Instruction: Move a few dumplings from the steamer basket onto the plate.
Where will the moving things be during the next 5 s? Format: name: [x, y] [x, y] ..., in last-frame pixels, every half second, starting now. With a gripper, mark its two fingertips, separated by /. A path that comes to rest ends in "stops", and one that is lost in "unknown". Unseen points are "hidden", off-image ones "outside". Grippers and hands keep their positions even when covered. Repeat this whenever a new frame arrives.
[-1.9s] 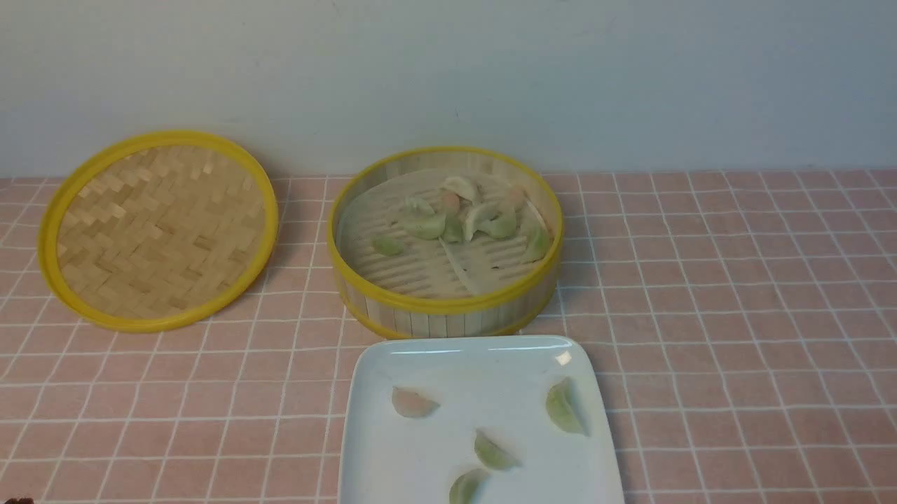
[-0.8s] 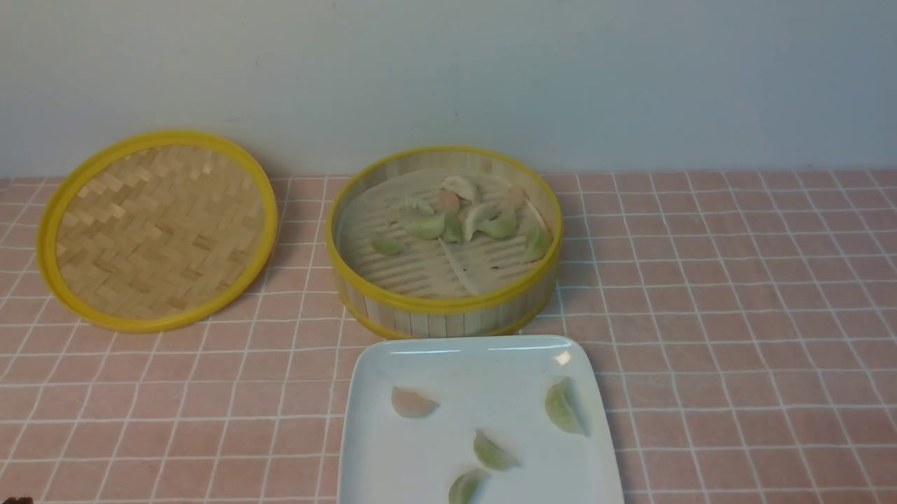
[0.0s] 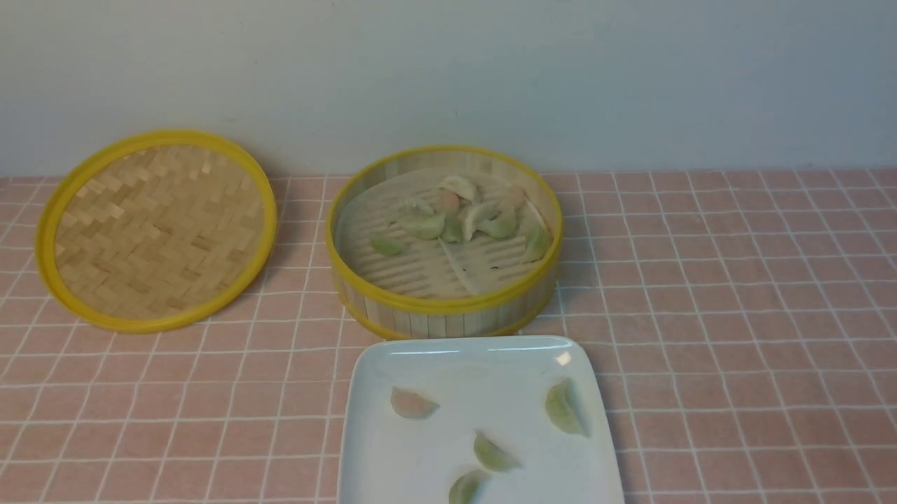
green dumpling: [388, 245] [388, 245] [388, 245] [388, 245] hidden hidden [369, 278] [399, 452] [406, 469] [413, 486] [416, 493]
robot's left gripper: outside [6, 201]/[6, 201] [279, 192]/[279, 192] [381, 199]/[390, 203] [369, 224]/[402, 245] [374, 239]/[395, 252] [358, 281]/[388, 297] [404, 421]/[445, 458] [371, 308]/[375, 311] [208, 260]/[208, 260] [163, 253]/[163, 253]
robot's right gripper: outside outside outside outside outside outside outside [894, 214]/[894, 214] [724, 164]/[724, 164] [530, 195]/[541, 191] [508, 231]/[536, 219]

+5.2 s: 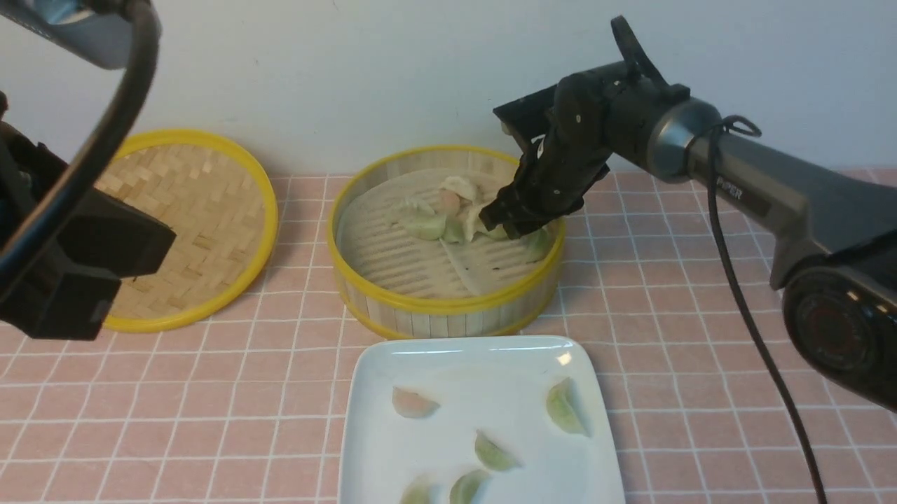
green dumpling: [535, 244] [528, 244] [520, 245] [501, 318] [482, 390] [471, 434] stops
green dumpling: [499, 225] hidden hidden hidden hidden [507, 228] [521, 227] [524, 273] [505, 392] [502, 416] [502, 416]
robot's left gripper: [155, 249]/[155, 249] [151, 248]/[151, 248] [148, 253]/[148, 253] [147, 254]/[147, 254] [146, 254]/[146, 254] [146, 254]/[146, 254] [147, 254]/[147, 254] [147, 254]/[147, 254] [146, 254]/[146, 254] [148, 252]/[148, 252] [178, 194]/[178, 194]
robot's right gripper: [508, 236]/[531, 225] [502, 207]/[508, 203] [495, 225]/[501, 222] [455, 395]/[470, 385] [461, 208]/[502, 188] [469, 234]/[504, 217] [491, 214]/[508, 207] [503, 365]/[522, 356] [464, 379]/[515, 354] [755, 120]/[756, 120] outside

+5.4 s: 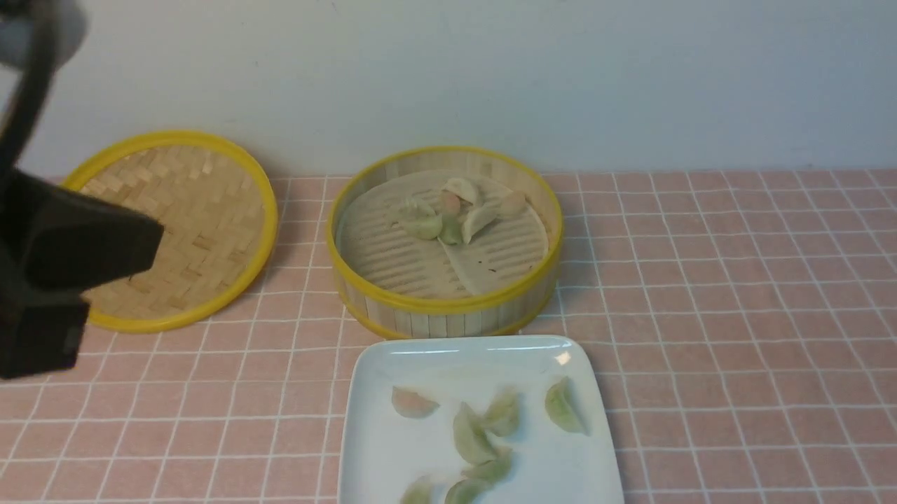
robot's left gripper: [153, 238]/[153, 238] outside [22, 473]/[22, 473] outside stops

